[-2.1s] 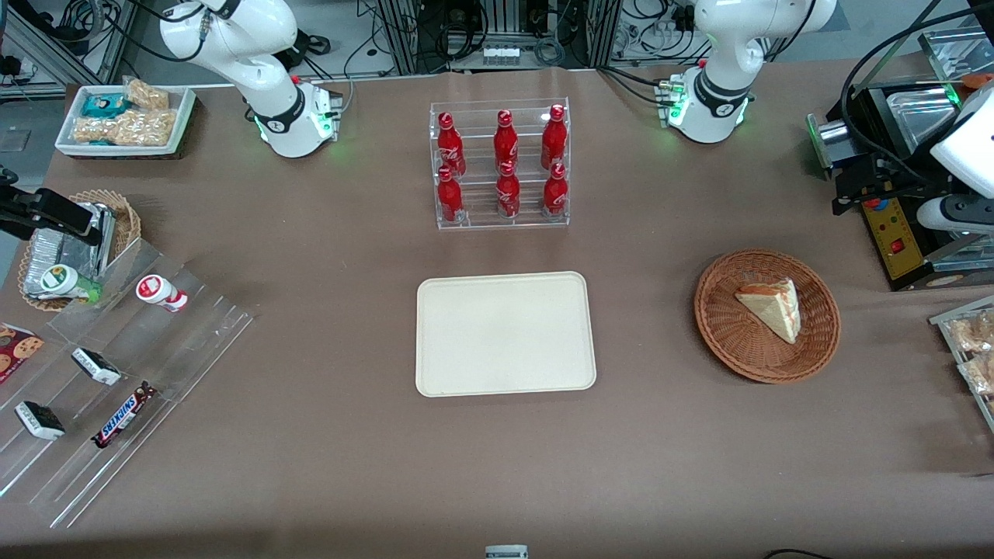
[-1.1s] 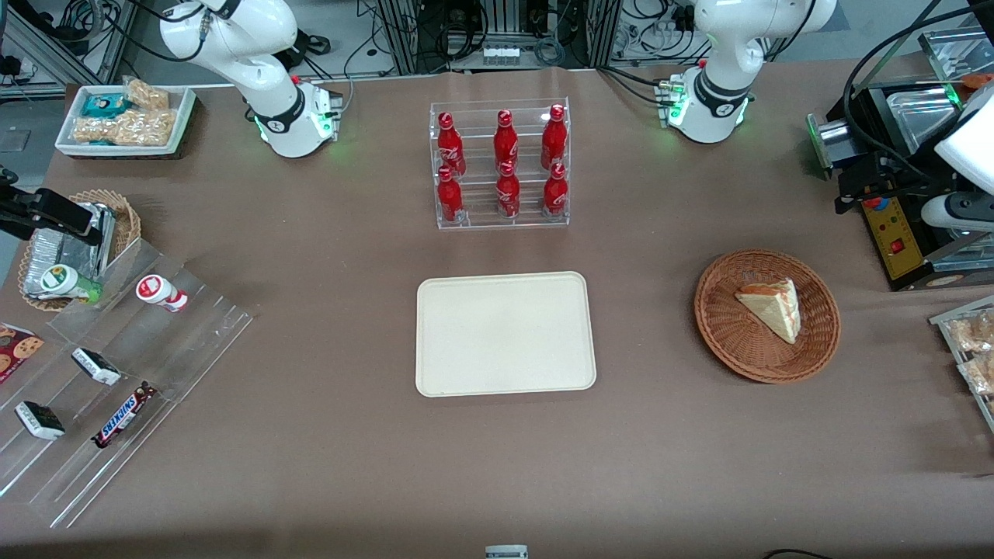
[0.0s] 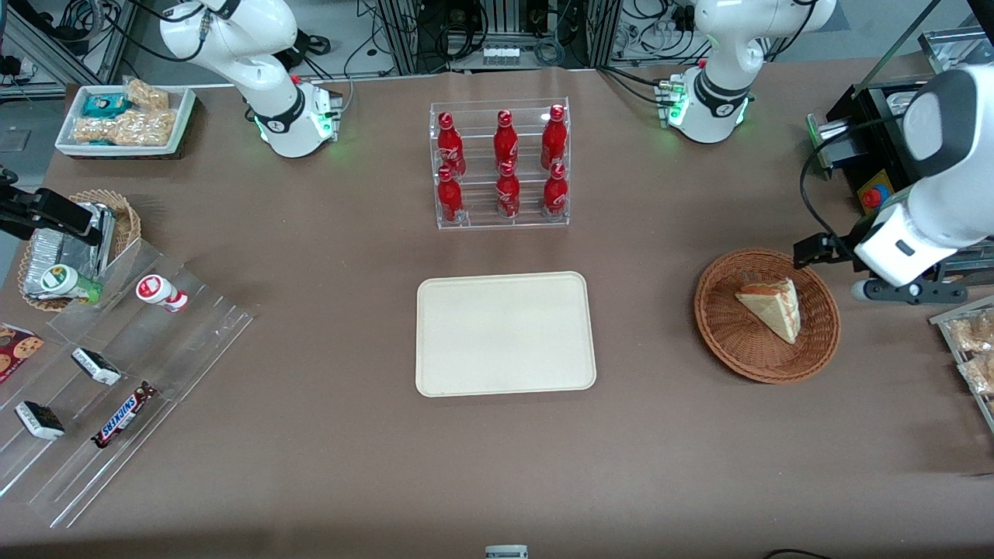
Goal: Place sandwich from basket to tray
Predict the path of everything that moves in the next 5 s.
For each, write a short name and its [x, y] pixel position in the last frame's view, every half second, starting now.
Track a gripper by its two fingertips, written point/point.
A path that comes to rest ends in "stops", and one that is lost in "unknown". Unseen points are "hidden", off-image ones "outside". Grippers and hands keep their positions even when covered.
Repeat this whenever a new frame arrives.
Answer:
triangular sandwich: [772, 307] [772, 307] [772, 307] [770, 308] [756, 312] [741, 316] [671, 323] [582, 332] [509, 339] stops
gripper: [798, 264]/[853, 266] [793, 278]/[841, 275] [789, 294]/[819, 267] [781, 309]/[799, 275] [773, 306]/[783, 285] [763, 304]/[768, 297] [641, 304]/[649, 299] [532, 316]/[538, 315] [509, 319]/[515, 318] [505, 323]/[521, 319] [507, 323]/[552, 311]

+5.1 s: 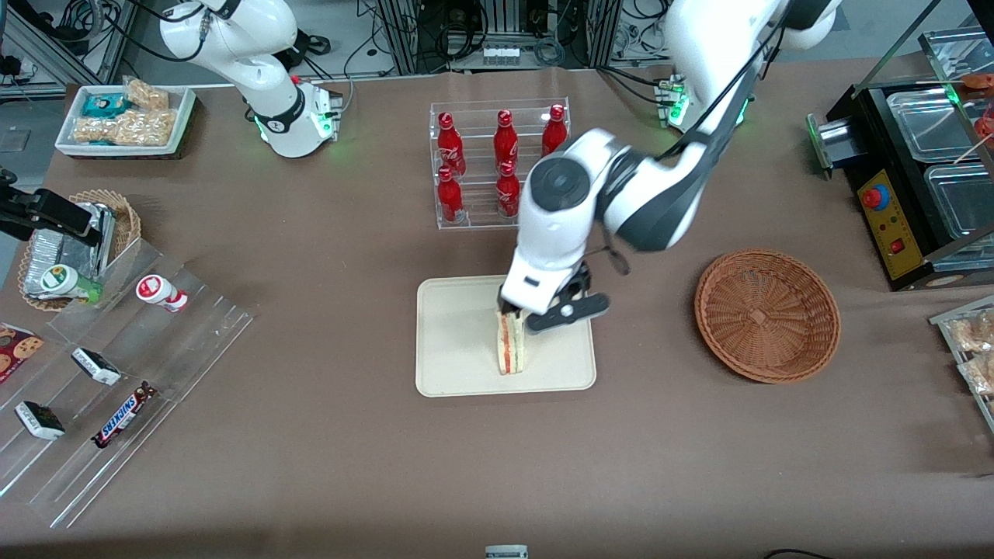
gripper: [518, 315]/[565, 300] [574, 268]/[624, 245] [597, 243]/[647, 218] [640, 226]/[690, 196] [689, 238]/[741, 211] [755, 222]/[812, 209] [793, 197]/[854, 193] [819, 196]/[881, 194] [828, 207]/[891, 203] stops

